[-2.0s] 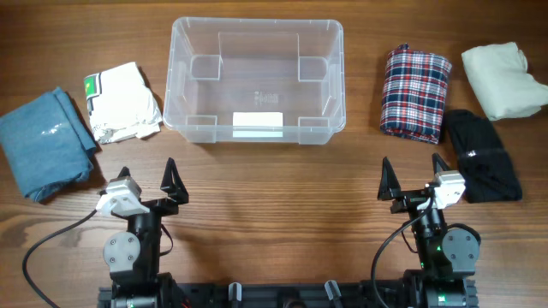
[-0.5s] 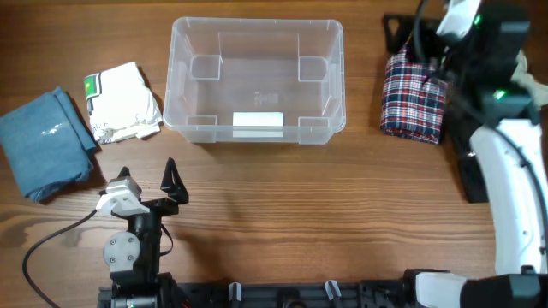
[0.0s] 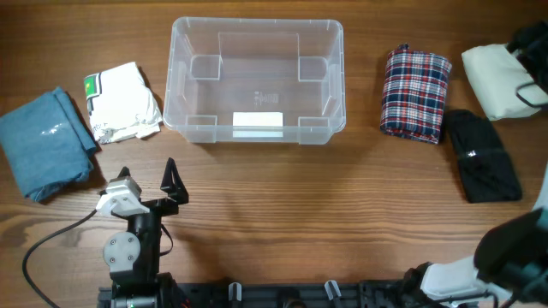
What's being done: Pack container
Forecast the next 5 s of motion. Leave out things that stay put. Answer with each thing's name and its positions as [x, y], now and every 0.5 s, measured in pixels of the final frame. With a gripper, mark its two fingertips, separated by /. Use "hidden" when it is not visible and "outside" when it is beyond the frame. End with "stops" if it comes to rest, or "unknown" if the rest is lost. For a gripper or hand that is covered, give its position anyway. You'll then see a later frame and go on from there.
cream folded cloth: [503, 81] [503, 81] [489, 73] [488, 46] [404, 13] [290, 38] [228, 63] [227, 64] [220, 68] [224, 74] [227, 81]
robot's right gripper: [522, 36]/outside [522, 94]/[538, 127] [511, 89]/[517, 102] [506, 70]/[507, 72] outside [299, 39]/[302, 43] [243, 78]/[246, 82] [243, 71]/[246, 75] [235, 75]/[237, 80] [231, 69]/[238, 89] [201, 54]/[247, 47]

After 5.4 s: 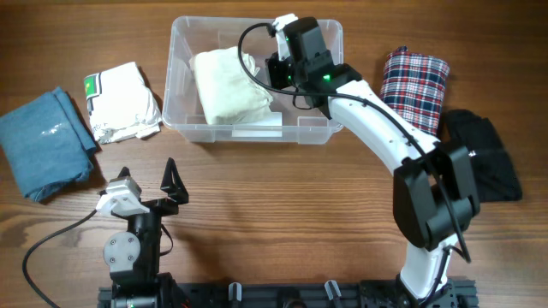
plaid folded cloth: [412, 98] [412, 98] [412, 98] [412, 98] [412, 98] [412, 98] [407, 98] [399, 98] [388, 57] [323, 41] [287, 58]
robot's right gripper: [271, 61]/[271, 61] [273, 86]/[273, 86] [256, 102]/[256, 102] [247, 100]/[250, 99] [381, 21]/[430, 20] [446, 67]/[479, 75] [419, 86]/[442, 95] [410, 89]/[411, 89] [435, 14]/[438, 15] [301, 21]/[304, 21] [293, 44]/[296, 45]

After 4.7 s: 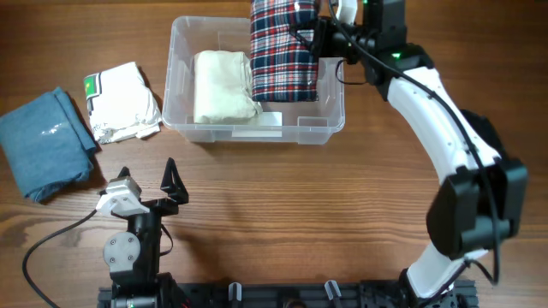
plaid folded cloth: [284, 48] [289, 65] [290, 82] stops
black folded garment: [483, 156] [483, 156] [483, 156] [483, 156] [483, 156] [483, 156] [483, 156] [483, 156] [483, 156] [476, 151] [430, 56]
robot's right gripper: [294, 29]/[297, 29] [297, 53]/[300, 53] [289, 53]/[310, 55] [293, 34]/[318, 33] [456, 49]/[493, 74] [477, 117]/[520, 147] [484, 139]/[516, 173] [476, 157]/[503, 182] [481, 158]/[501, 178] [492, 161]/[492, 161] [457, 45]/[457, 45]

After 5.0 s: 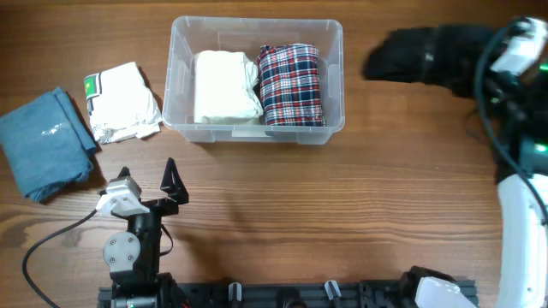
black folded garment: [430, 56] [364, 60] [313, 61] [310, 60] [302, 66] [296, 71] [293, 75] [297, 79] stops
robot's right gripper: [457, 45]/[457, 45] [343, 39]/[343, 39] [332, 48]/[332, 48] [322, 52]/[323, 53] [310, 51]/[310, 52] [276, 29]/[305, 53] [247, 71]/[288, 61] [253, 89]/[290, 65] [252, 51]/[288, 23] [234, 90]/[261, 66] [255, 74]/[284, 54]

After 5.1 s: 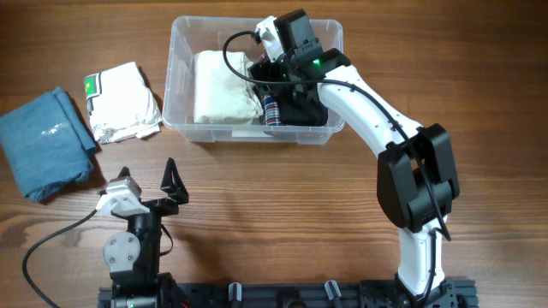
folded blue jeans: [46, 144] [46, 144] [46, 144] [46, 144] [46, 144] [46, 145] [46, 147] [46, 149] [69, 137] [87, 112] [129, 61]
robot's left gripper: [129, 167]/[170, 159] [129, 167]/[170, 159] [128, 167]/[170, 159] [100, 139]/[151, 126] [96, 108]/[144, 94] [19, 138]/[55, 106] [44, 131]/[79, 108] [52, 147]/[84, 132] [70, 151]/[71, 151] [101, 102]/[102, 102] [120, 37]/[121, 37]
robot's right gripper: [253, 74]/[284, 54] [297, 9]/outside [464, 30]/[502, 65] stops

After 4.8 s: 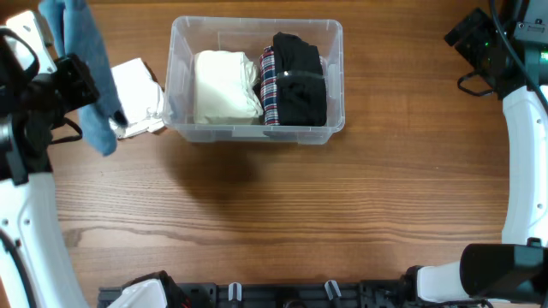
folded blue jeans: [86, 68] [195, 50] [199, 56] [193, 55] [187, 65] [197, 74] [218, 78] [235, 80] stops
robot's left gripper: [84, 66]/[85, 66] [191, 38]/[193, 38] [198, 53]/[199, 53] [190, 43]/[192, 43] [180, 58]/[181, 58] [185, 69]/[203, 59] [192, 61]/[215, 49] [220, 89]/[249, 96] [202, 94]/[230, 98] [197, 82]/[230, 85] [84, 94]/[119, 67]

